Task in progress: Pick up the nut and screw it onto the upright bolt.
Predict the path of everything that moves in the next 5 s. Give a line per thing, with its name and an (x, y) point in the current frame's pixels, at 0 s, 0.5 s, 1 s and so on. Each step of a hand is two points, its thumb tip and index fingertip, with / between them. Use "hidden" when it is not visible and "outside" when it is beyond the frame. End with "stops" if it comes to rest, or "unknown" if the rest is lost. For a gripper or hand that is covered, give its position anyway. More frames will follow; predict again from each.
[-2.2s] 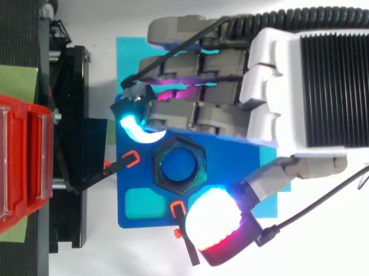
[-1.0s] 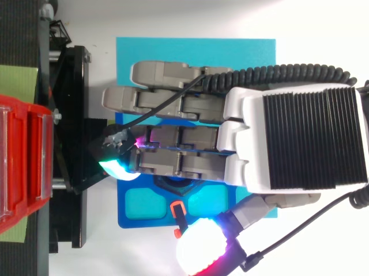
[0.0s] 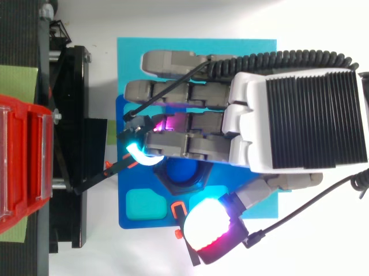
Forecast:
five-fingered robot hand: (194, 229)/(144, 157) (199, 210)/(157, 143) (204, 198)/(173, 133) (207, 193)/(176, 126) (205, 205)/(156, 130) (207, 227)/(136, 153) (208, 243)/(122, 170) (207, 234)/(131, 165) (205, 226)/(141, 160) (205, 216)/(151, 153) (213, 206)/(160, 144)

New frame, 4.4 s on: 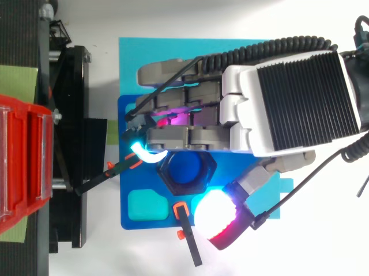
black hex nut: (186, 168) (185, 169) (182, 167) (177, 164) (177, 164) (177, 164) (178, 164) (179, 164) (180, 164) (181, 168) (180, 169)
five-fingered robot hand: (204, 219)/(149, 155) (212, 208)/(158, 146) (220, 188)/(176, 131) (222, 168)/(184, 113) (212, 170)/(157, 105) (203, 203)/(129, 142) (200, 223)/(124, 162) (203, 220)/(131, 162) (206, 213)/(136, 156) (209, 202)/(154, 145) (214, 192)/(176, 135)

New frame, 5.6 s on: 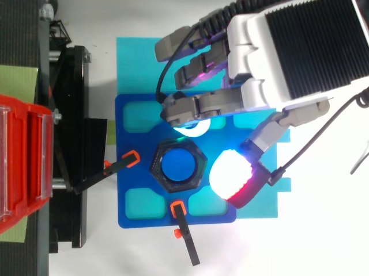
five-fingered robot hand: (219, 179)/(191, 129) (219, 172)/(173, 117) (210, 193)/(138, 135) (208, 203)/(139, 147) (209, 197)/(149, 143) (212, 181)/(167, 128) (216, 165)/(184, 112) (209, 178)/(150, 115) (197, 214)/(125, 149) (193, 234)/(124, 171) (190, 242)/(123, 180)

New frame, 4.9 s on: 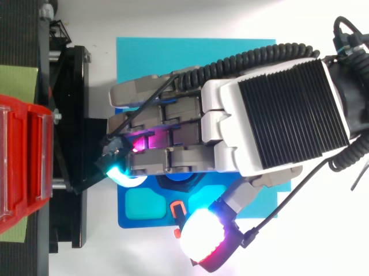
five-fingered robot hand: (190, 240)/(124, 178) (189, 248)/(122, 186) (193, 240)/(130, 180) (204, 221)/(141, 163) (213, 196)/(163, 142) (222, 172)/(177, 119) (222, 176)/(161, 121) (209, 221)/(118, 163) (210, 223)/(115, 167) (214, 213)/(122, 163) (215, 202)/(129, 153)

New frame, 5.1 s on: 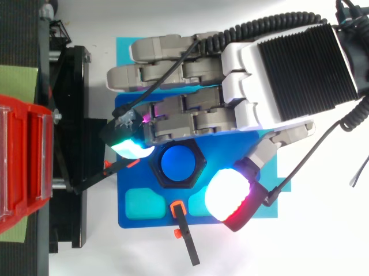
five-fingered robot hand: (215, 200)/(130, 151) (216, 191)/(138, 141) (215, 184)/(158, 134) (215, 177)/(176, 127) (217, 166)/(180, 116) (213, 166)/(158, 109) (203, 199)/(134, 138) (194, 216)/(127, 157) (193, 217)/(131, 161) (193, 214)/(138, 158) (193, 201)/(148, 147)

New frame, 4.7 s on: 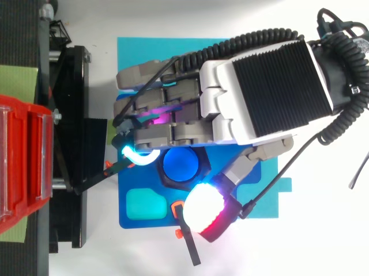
five-fingered robot hand: (193, 212)/(141, 157) (195, 194)/(153, 141) (202, 173)/(169, 125) (205, 162)/(166, 112) (195, 182)/(126, 122) (188, 214)/(122, 154) (190, 220)/(133, 162) (195, 216)/(143, 160) (200, 202)/(150, 148) (209, 184)/(163, 132) (215, 170)/(178, 121)

